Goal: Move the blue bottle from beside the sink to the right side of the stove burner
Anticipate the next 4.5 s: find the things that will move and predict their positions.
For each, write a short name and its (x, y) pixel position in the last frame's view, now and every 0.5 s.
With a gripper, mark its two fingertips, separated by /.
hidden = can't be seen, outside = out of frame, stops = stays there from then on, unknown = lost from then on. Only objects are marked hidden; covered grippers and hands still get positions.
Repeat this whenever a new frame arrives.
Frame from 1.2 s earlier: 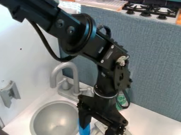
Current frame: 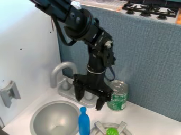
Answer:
blue bottle: (84, 124) (84, 124) (84, 124) (84, 121) (96, 111) (121, 111) (138, 123) (144, 134) (145, 134) (147, 134)
black robot gripper: (78, 101)/(98, 110) (76, 105)/(94, 113) (73, 109)/(89, 116) (74, 109)/(86, 114) (87, 100)/(95, 104) (112, 100)/(120, 104) (130, 111)/(138, 116) (137, 123)/(145, 129) (138, 125)/(148, 132) (140, 124)/(155, 134)

